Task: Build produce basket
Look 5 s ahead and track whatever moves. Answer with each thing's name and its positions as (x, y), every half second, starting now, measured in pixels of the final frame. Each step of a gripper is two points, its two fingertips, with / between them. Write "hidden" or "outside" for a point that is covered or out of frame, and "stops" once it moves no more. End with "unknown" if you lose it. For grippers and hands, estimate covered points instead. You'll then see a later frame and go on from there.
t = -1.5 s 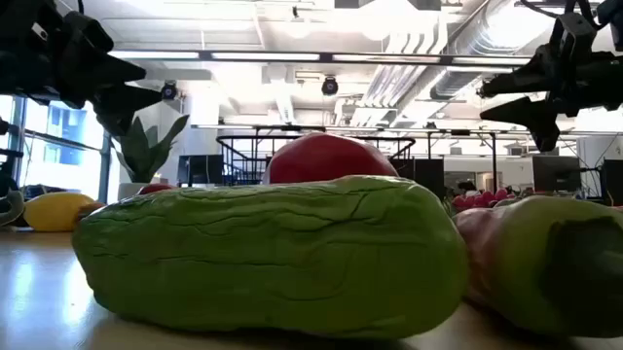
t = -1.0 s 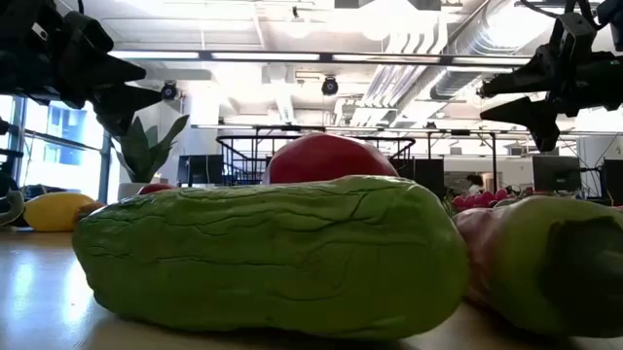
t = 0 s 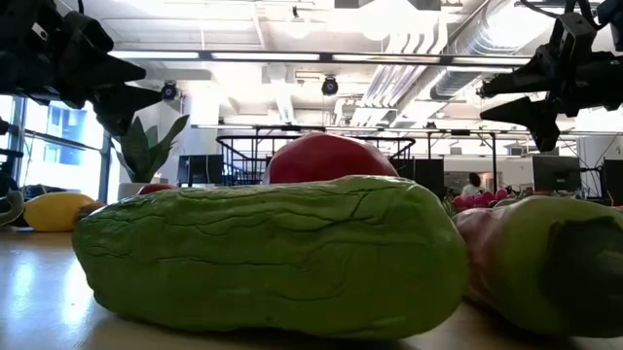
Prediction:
robot's left gripper: (170, 102)/(158, 85) (170, 102)/(158, 85) (170, 102)/(158, 85) (170, 102)/(158, 85) (170, 102)/(158, 85) (170, 102)/(158, 85) (170, 102)/(158, 87) (169, 105)/(159, 84) (168, 108)/(161, 80) (171, 91)/(163, 61) (167, 29)/outside
robot's right gripper: (481, 95)/(479, 117) (481, 95)/(479, 117) (481, 95)/(479, 117) (481, 95)/(479, 117) (481, 95)/(479, 117) (481, 95)/(479, 117) (485, 69)/(480, 99) (483, 63)/(485, 87) (502, 98)/(506, 114) (511, 144)/(515, 154) (486, 119)/(499, 142)

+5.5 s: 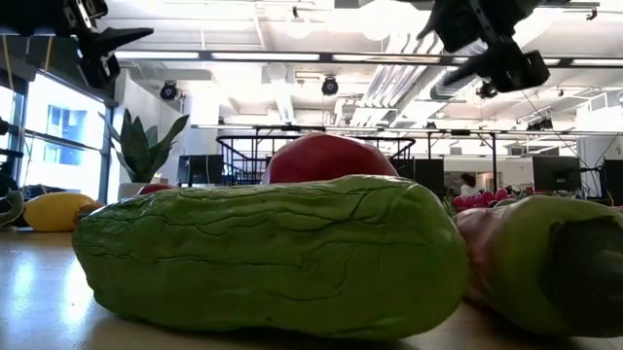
round green fruit: hidden hidden hidden hidden hidden hidden (420, 197) (386, 123) (349, 88) (338, 87) (345, 109)
robot's left gripper: (160, 37)/(152, 5) (157, 51)/(155, 22) (155, 73)/(157, 48) (155, 73)/(156, 48) (155, 73)/(156, 48) (155, 73)/(156, 48) (155, 73)/(156, 48) (156, 72)/(155, 48) (156, 72)/(155, 48) (156, 72)/(154, 48) (152, 93)/(154, 62)
robot's right gripper: (418, 42)/(441, 82) (399, 27)/(424, 63) (401, 113)/(439, 133) (399, 173)/(445, 185) (399, 200)/(447, 209) (397, 229)/(444, 235) (412, 229)/(442, 232) (379, 132)/(407, 138) (335, 78)/(357, 86) (334, 99)/(351, 104) (346, 116)/(361, 121)

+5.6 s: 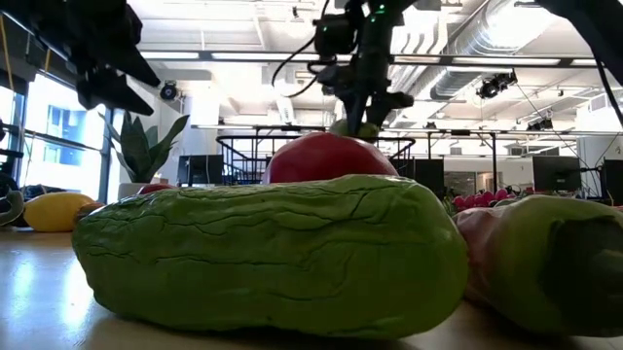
small red apple: (159, 205) (159, 205) (159, 205) (159, 205) (159, 205) (159, 205) (159, 205) (163, 197) (195, 144) (248, 80) (264, 115)
robot's left gripper: (157, 115)/(167, 93) (157, 118)/(167, 96) (158, 124)/(166, 106) (166, 132)/(159, 118) (172, 157)/(164, 152) (181, 179)/(169, 184) (181, 203)/(169, 211) (177, 215)/(167, 224) (215, 146)/(214, 145) (258, 84)/(266, 80) (265, 122)/(276, 123)
robot's right gripper: (355, 139)/(369, 142) (355, 165)/(368, 167) (348, 166)/(371, 169) (329, 131)/(353, 138) (315, 81)/(339, 92) (319, 87)/(343, 96) (319, 87)/(344, 96) (319, 87)/(344, 96) (325, 69)/(349, 80) (333, 64)/(356, 74) (333, 64)/(357, 74)

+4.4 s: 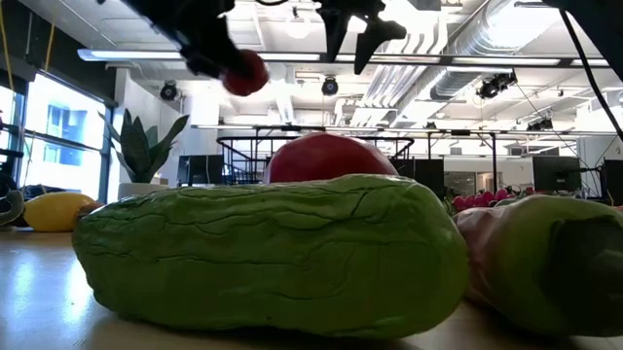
small red apple: (244, 73) (261, 108) (268, 135) (269, 143) hidden hidden hidden hidden hidden hidden hidden
robot's left gripper: (253, 86)/(260, 82) (264, 115)/(275, 115) (264, 147)/(277, 149) (264, 149)/(278, 149) (263, 146)/(279, 144) (244, 122)/(260, 112) (243, 115)/(252, 97) (238, 118)/(245, 100) stops
robot's right gripper: (333, 64)/(356, 74) (333, 64)/(357, 74) (334, 65)/(358, 74) (338, 65)/(361, 74) (336, 60)/(359, 70) (346, 42)/(366, 55) (415, 44)/(441, 57) (537, 56)/(565, 64) outside outside outside

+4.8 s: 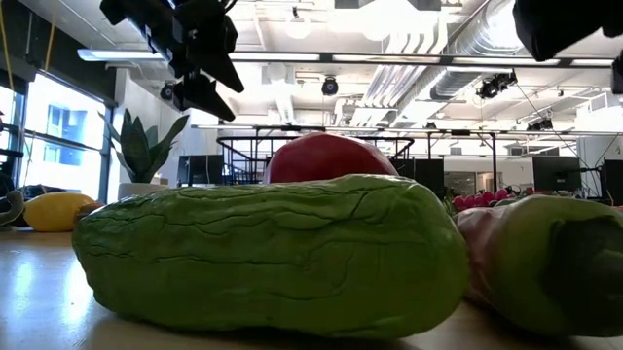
dark purple fruit: hidden hidden hidden hidden hidden hidden (476, 88) (438, 107) (400, 125) (362, 144) hidden
robot's left gripper: (236, 120)/(247, 98) (235, 121)/(248, 97) (235, 121)/(248, 97) (235, 121)/(248, 98) (236, 120)/(247, 98) (236, 120)/(248, 98) (236, 102)/(242, 81) (227, 90)/(231, 67) (184, 120)/(189, 100) (142, 136)/(157, 124) (137, 137)/(155, 123)
robot's right gripper: outside outside outside outside outside outside (458, 72)/(474, 88) (340, 48)/(353, 60) (347, 97)/(355, 101) (351, 146)/(359, 151) (357, 161)/(366, 165)

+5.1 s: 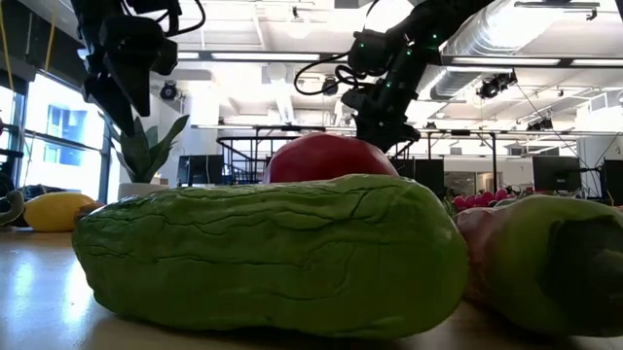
yellow lemon: (60, 212) (60, 212) (60, 212) (60, 212) (60, 212) (60, 212) (60, 212) (62, 208) (105, 162) (176, 90) (231, 83)
robot's left gripper: (137, 137)/(154, 121) (133, 136)/(151, 117) (97, 138)/(127, 125) (61, 164)/(89, 158) (67, 192)/(94, 189) (66, 207)/(92, 211) (63, 211)/(85, 218) (66, 212)/(73, 215) (108, 169)/(114, 166) (182, 98)/(186, 93) (241, 64)/(247, 57)
robot's right gripper: (356, 161)/(368, 166) (354, 152)/(371, 159) (336, 113)/(353, 123) (348, 118)/(363, 127) (349, 118)/(364, 127) (349, 119)/(364, 127) (349, 119)/(364, 127) (348, 118)/(365, 127) (341, 112)/(360, 123) (334, 102)/(355, 112) (348, 86)/(367, 95)

